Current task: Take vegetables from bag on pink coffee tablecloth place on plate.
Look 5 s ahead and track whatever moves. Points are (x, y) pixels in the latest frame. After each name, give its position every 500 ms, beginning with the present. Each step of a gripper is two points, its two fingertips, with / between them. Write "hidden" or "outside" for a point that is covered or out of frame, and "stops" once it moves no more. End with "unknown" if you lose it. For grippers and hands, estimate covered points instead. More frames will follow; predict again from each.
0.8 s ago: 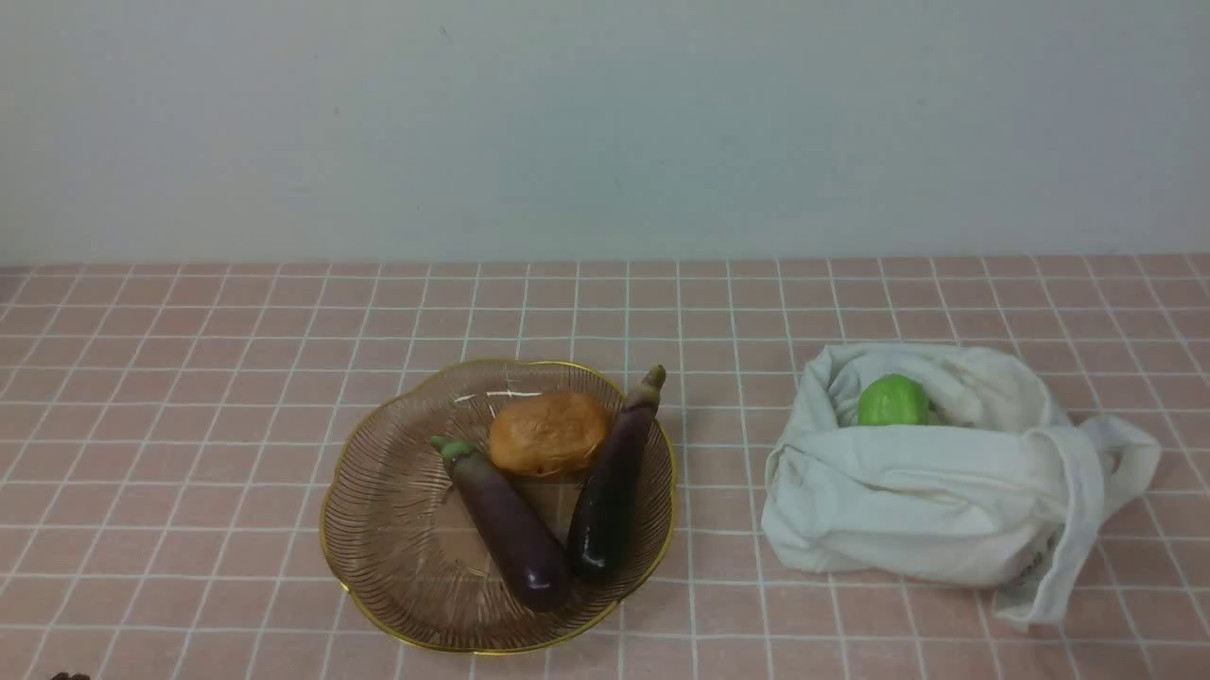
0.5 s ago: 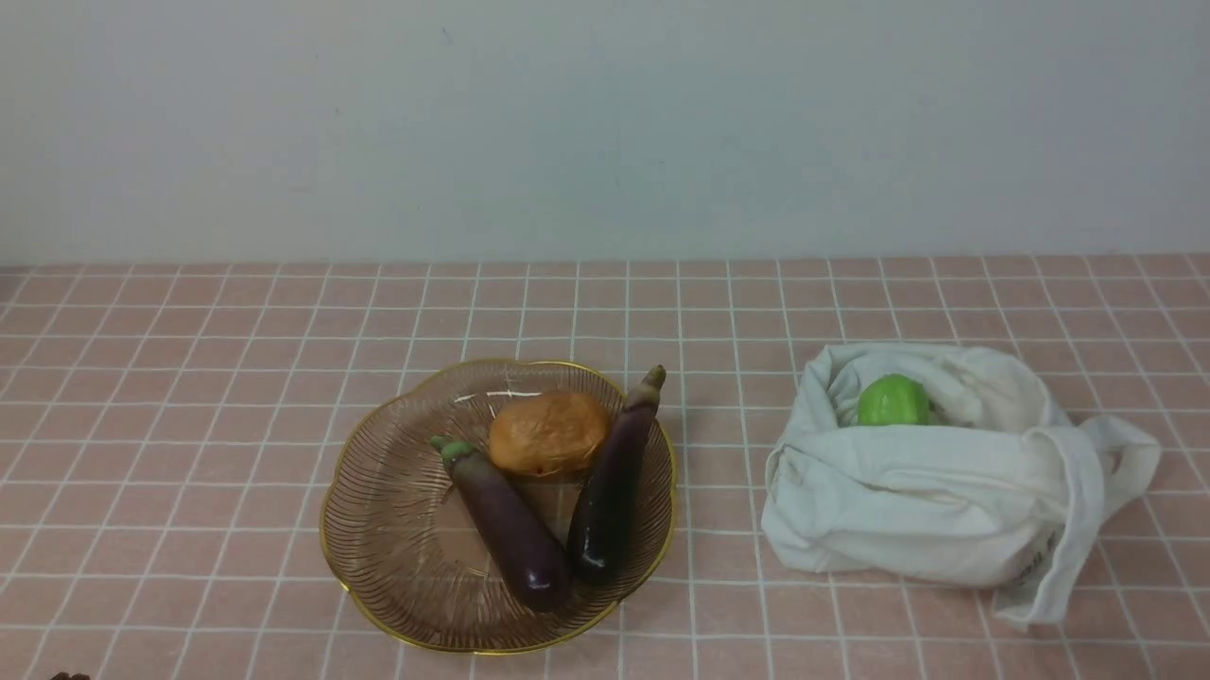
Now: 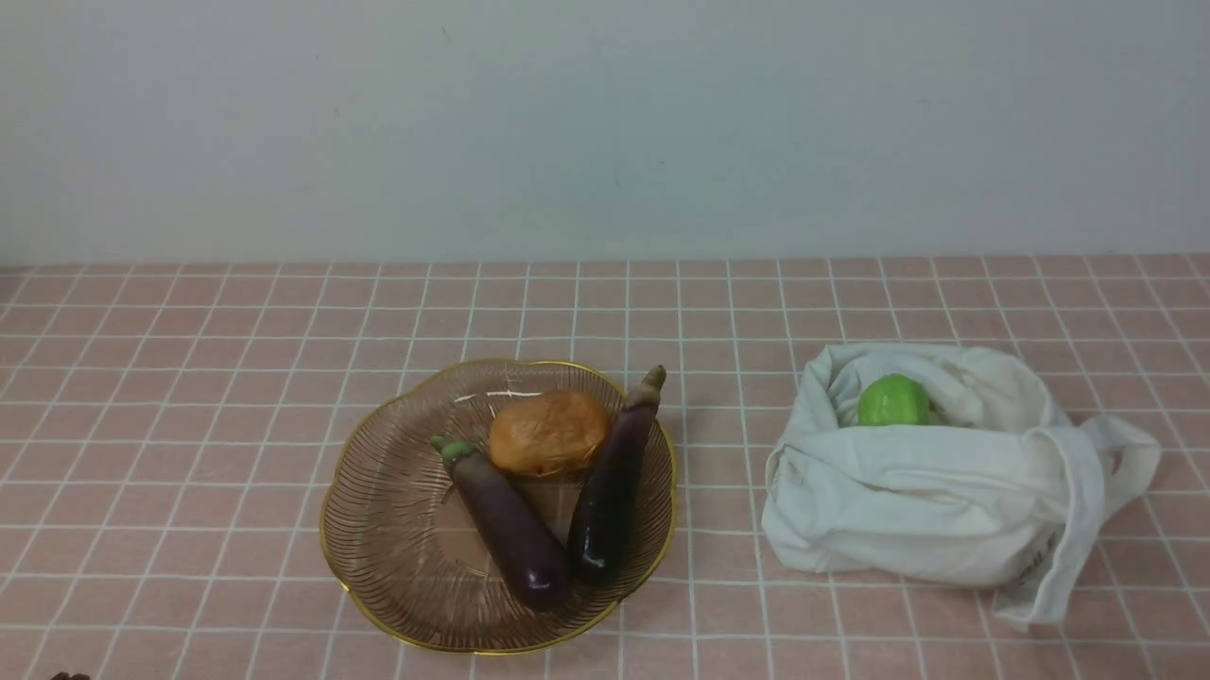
green bitter gourd: (898, 440) (898, 440) (898, 440) (898, 440) (898, 440) (898, 440) (903, 416) (743, 384) (543, 351) (481, 464) (427, 525)
black robot gripper: outside outside outside (1104, 298)/(1104, 270) (971, 327)/(957, 284) (869, 386)/(904, 368) (868, 371)/(917, 359) (711, 326)/(769, 324) (510, 278)/(580, 289) (457, 419)/(459, 413) (442, 444)/(392, 427)

